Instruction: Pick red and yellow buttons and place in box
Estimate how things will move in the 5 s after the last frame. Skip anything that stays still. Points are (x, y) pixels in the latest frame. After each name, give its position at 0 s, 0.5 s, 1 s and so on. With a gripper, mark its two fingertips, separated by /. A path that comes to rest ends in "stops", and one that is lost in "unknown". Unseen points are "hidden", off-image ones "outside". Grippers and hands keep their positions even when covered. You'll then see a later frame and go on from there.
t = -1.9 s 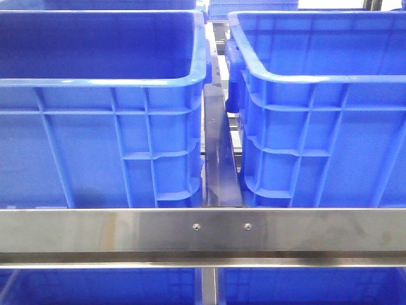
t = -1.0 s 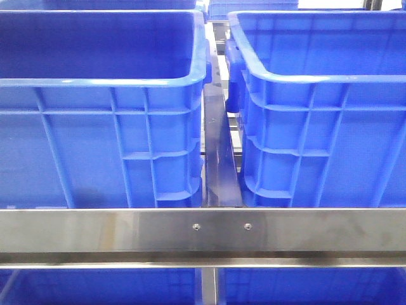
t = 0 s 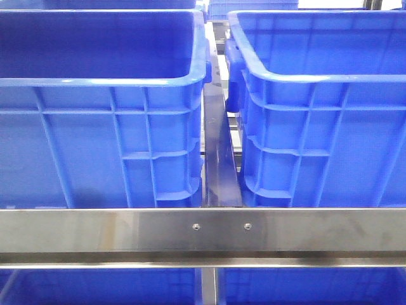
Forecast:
red push button: hidden hidden hidden hidden (55, 30) (134, 6) (187, 6) stops
left gripper: outside (0, 102)/(10, 95) (0, 113)/(11, 107) (0, 100)/(15, 95) (40, 46)/(54, 36) (121, 24)/(131, 11) (173, 26)/(181, 13) stops
right gripper: outside outside outside outside outside outside outside outside outside (233, 3)/(222, 0) (219, 0)/(213, 0)

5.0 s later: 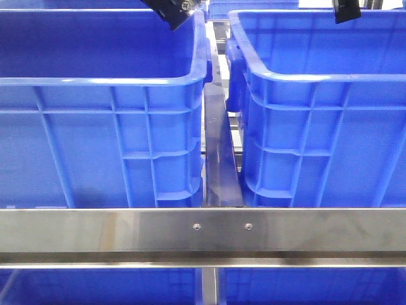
red push button: (187, 6) (213, 4) (301, 26) (343, 54) hidden hidden hidden (333, 89) stops
left gripper: (173, 25)/(182, 11) (162, 17)/(181, 0) (156, 15)/(176, 0) (153, 13)/(173, 0) (153, 13)/(173, 0) (153, 13)/(173, 0) (154, 12)/(175, 0) (148, 12)/(170, 0) (40, 41)/(84, 27) (47, 95)/(91, 85) (71, 117)/(101, 111)
right gripper: (219, 0)/(213, 0) (240, 0)/(233, 0) (306, 7)/(312, 5) (332, 29)/(348, 24) (318, 69)/(335, 65) (314, 69)/(343, 72) outside outside outside outside outside

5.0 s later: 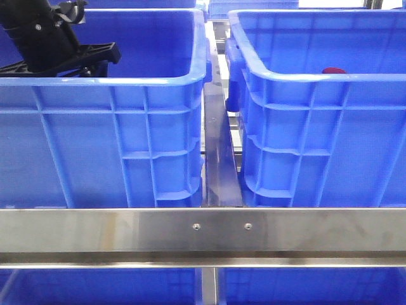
yellow push button: hidden hidden hidden (161, 2) (196, 1) (196, 1) (202, 3) (298, 2) (383, 32) (395, 67) (393, 85)
left gripper: (71, 117)/(101, 111) (76, 117)/(95, 112) (112, 65)/(127, 57) (148, 13)/(159, 1) (182, 11)/(192, 0) (183, 11)/(192, 0) (169, 6)/(188, 0) (164, 8)/(185, 0) stops
right gripper: outside outside outside outside outside (225, 0)/(219, 0) (227, 0)/(220, 0) outside (392, 13)/(405, 10) (385, 48)/(403, 46) (379, 68)/(402, 67)

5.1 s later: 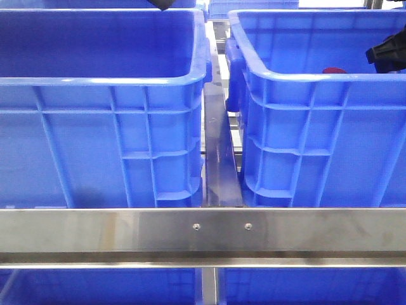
right gripper: (378, 71)/(402, 70) (379, 59)/(405, 58) (398, 25)/(405, 24) outside outside outside outside outside outside outside outside

